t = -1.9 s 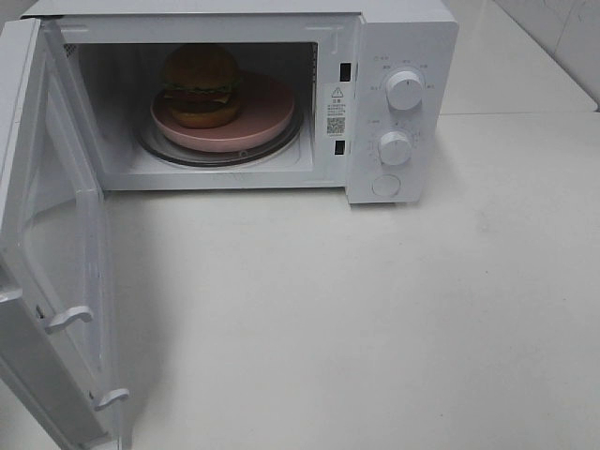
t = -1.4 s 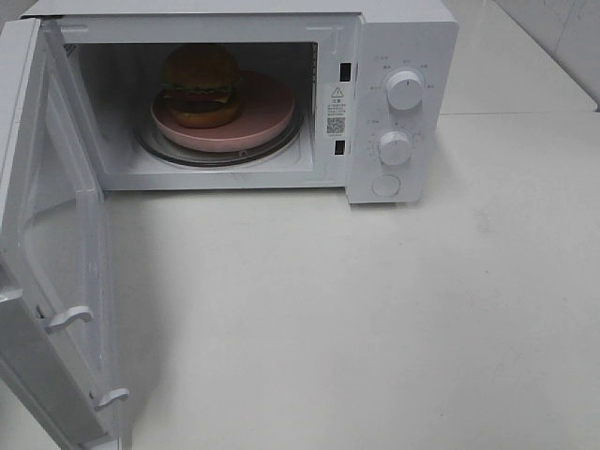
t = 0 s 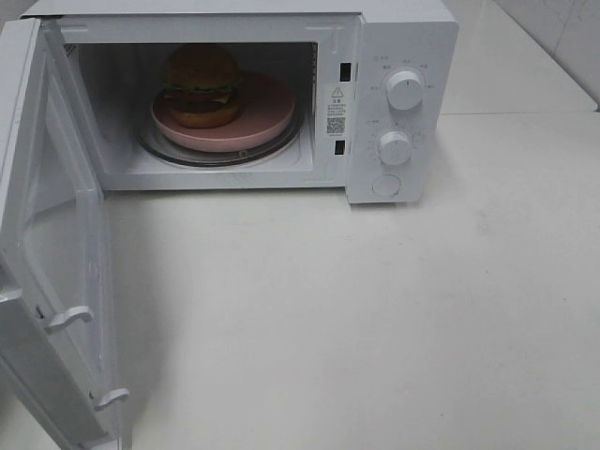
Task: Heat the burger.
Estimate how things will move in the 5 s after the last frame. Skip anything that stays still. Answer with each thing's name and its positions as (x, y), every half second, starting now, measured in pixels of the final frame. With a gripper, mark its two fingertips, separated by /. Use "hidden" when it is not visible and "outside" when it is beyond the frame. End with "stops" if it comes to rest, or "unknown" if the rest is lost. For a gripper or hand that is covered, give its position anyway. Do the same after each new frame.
white microwave door: (54, 239) (123, 198) (181, 158) (197, 124) (197, 116) stops
left gripper: outside outside (133, 129)/(140, 138) (210, 100)/(218, 107) (270, 88)/(279, 93) (296, 91)/(306, 96) (294, 100)/(304, 106) (287, 202)/(297, 206) (207, 283)/(217, 283) outside outside

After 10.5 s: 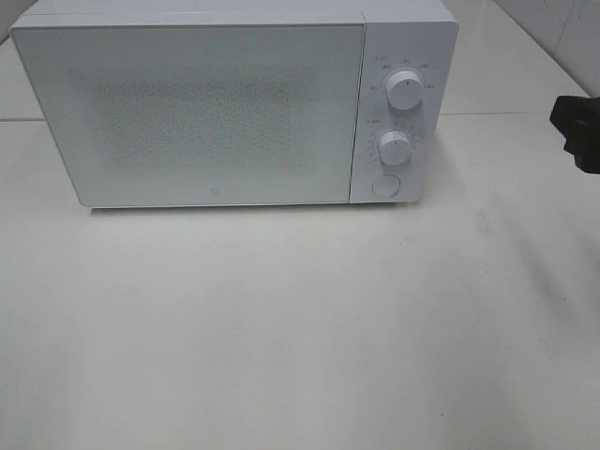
right gripper: (554, 110)/(594, 102) (520, 114)/(577, 109) (471, 153)/(548, 148) (430, 181)/(508, 178) (412, 187)/(488, 185) (399, 158)/(471, 157) (386, 130)/(454, 130) (374, 142)/(436, 141) (372, 137)/(432, 137) (364, 142)/(425, 142) (367, 145)/(420, 145)

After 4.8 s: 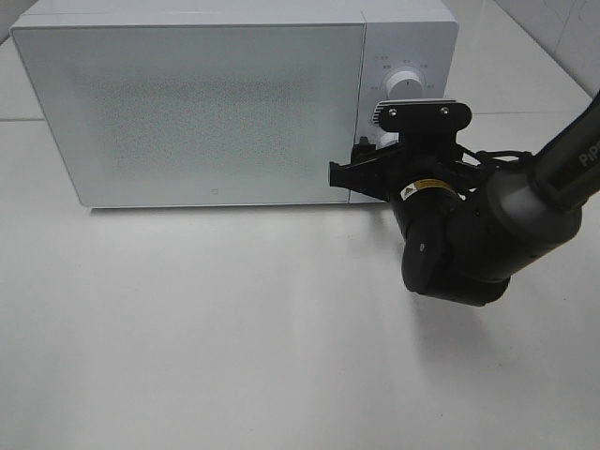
right gripper: (363, 145)/(423, 145) (372, 145)/(415, 145) (378, 145)/(411, 147) (380, 141)/(410, 154) (389, 134)/(400, 162) (393, 134)/(395, 163) (397, 133)/(389, 163) (397, 133)/(388, 163) (397, 132)/(387, 165) (400, 127)/(384, 176) (391, 138)/(384, 196)

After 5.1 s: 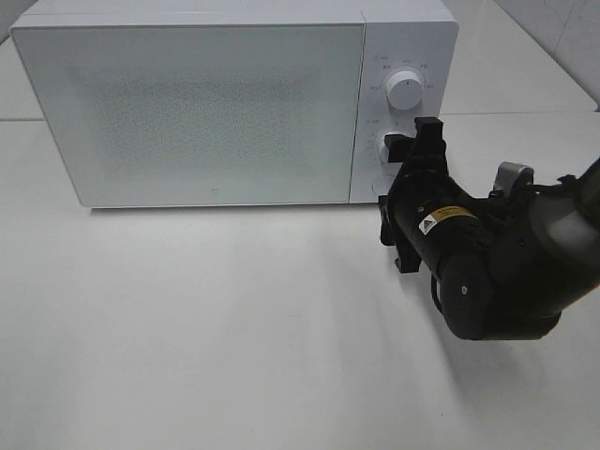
right gripper: (389, 141)/(384, 201) (372, 136)/(394, 192) (381, 218)/(384, 184) (394, 251)/(422, 217) outside outside outside outside outside outside outside

